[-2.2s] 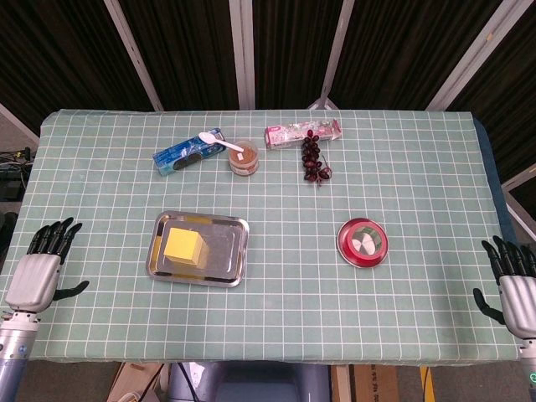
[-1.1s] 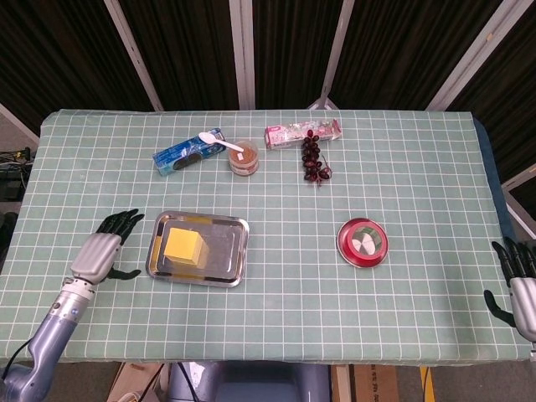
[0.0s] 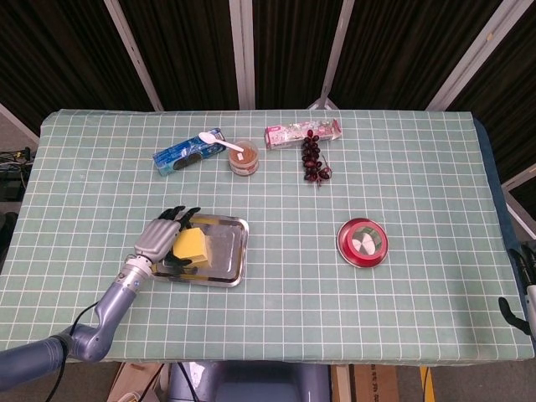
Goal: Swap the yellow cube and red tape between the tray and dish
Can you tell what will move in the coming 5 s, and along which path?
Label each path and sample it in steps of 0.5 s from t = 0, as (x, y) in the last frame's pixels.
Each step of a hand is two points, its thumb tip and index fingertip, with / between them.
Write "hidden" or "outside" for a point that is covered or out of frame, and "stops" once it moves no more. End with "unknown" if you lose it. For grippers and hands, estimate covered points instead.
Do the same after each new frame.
yellow cube: (190, 245) (198, 240) (250, 233) (271, 214) (273, 219) stops
left robot hand: (191, 261)/(199, 209) (200, 255)/(207, 201) (252, 249)/(264, 196) (273, 230)/(281, 178) (269, 234)/(279, 183) (215, 246)/(225, 191) (135, 273)/(133, 216) (103, 286)/(94, 228) (110, 286)/(103, 227) stops
right robot hand: (501, 298)/(510, 250) (501, 297)/(510, 249) (514, 306)/(526, 257) (533, 317)/(534, 270) (527, 312)/(534, 265) (519, 285)/(526, 236) (435, 266)/(426, 220) (373, 262)/(357, 218) (358, 263)/(340, 220) (360, 264)/(343, 222) (368, 263)/(350, 221)

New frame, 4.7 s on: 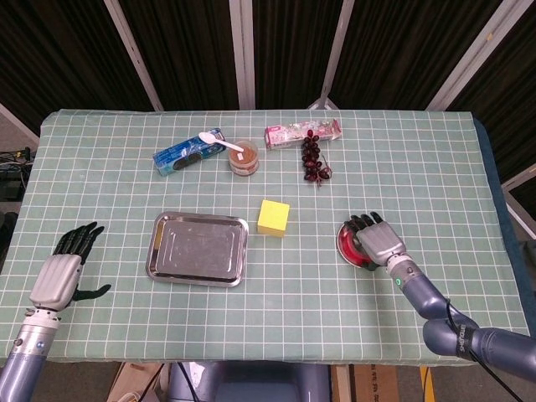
red tape roll: (366, 241) (369, 240) (377, 237) (385, 256) (333, 296) (286, 327) (271, 315) (279, 287) (288, 284) stops
left robot hand: (110, 286)/(103, 227) (115, 286)/(110, 227) (118, 285)/(115, 226) (125, 286)/(124, 228) (128, 286)/(127, 229) (121, 286)/(120, 229) (117, 285)/(114, 229) (115, 286)/(112, 229) (117, 286)/(116, 229) (116, 286)/(113, 229) (111, 287)/(107, 230)
right robot hand: (363, 265)/(346, 223) (372, 263)/(352, 219) (382, 257)/(365, 214) (390, 278)/(373, 233) (342, 318)/(314, 276) (292, 346)/(262, 312) (277, 334)/(247, 302) (284, 305)/(256, 274) (283, 301)/(258, 267) (270, 290)/(235, 258) (272, 249)/(245, 222)

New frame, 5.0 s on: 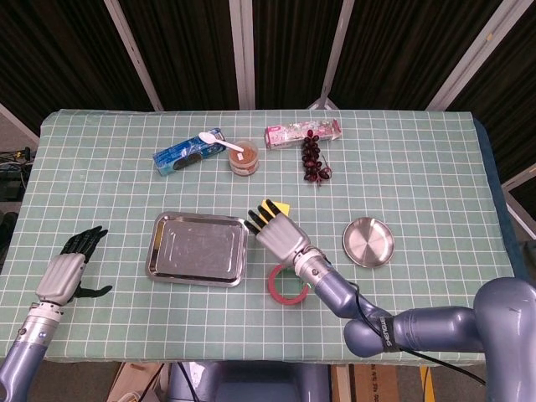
yellow cube: (273, 219) (273, 219) (274, 221) (284, 215) (324, 211) (371, 219) (385, 233) (376, 242) (365, 238) stops
left robot hand: (111, 287)/(107, 230) (111, 288)/(108, 232) (112, 288)/(109, 232) (111, 288)/(108, 232) (113, 289)/(110, 232) (119, 289)/(117, 233) (124, 290)/(124, 233) (126, 291)/(127, 234) (121, 291)/(121, 234) (121, 291)/(121, 234) (129, 290)/(131, 233)
right robot hand: (272, 249)/(245, 222) (279, 237)/(256, 207) (282, 235)/(259, 205) (292, 231)/(268, 198) (329, 227)/(308, 191) (372, 234)/(356, 197) (386, 247)/(372, 209) (380, 256)/(363, 218) (368, 253)/(351, 214) (368, 249)/(351, 205) (373, 235)/(364, 189)

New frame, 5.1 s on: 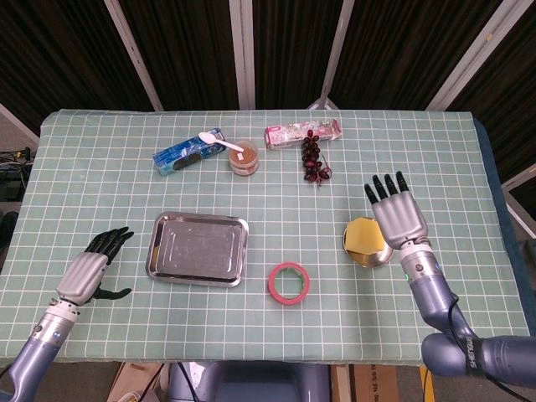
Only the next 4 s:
red tape roll: (288, 284) (288, 284) (291, 283) (294, 281) (294, 283) (293, 278) (239, 267) (194, 257) (189, 256)
left robot hand: (131, 290)/(133, 233) (180, 301)/(197, 248) (252, 315)/(279, 264) (276, 308)/(302, 261) (282, 302)/(305, 254) (282, 298)/(302, 248) (229, 289)/(247, 235) (188, 280)/(197, 225) (182, 277)/(188, 222)
right robot hand: (374, 231)/(367, 185) (462, 228)/(464, 171) outside outside outside outside (520, 243)/(523, 173) (505, 244)/(509, 180) (508, 248)/(510, 189)

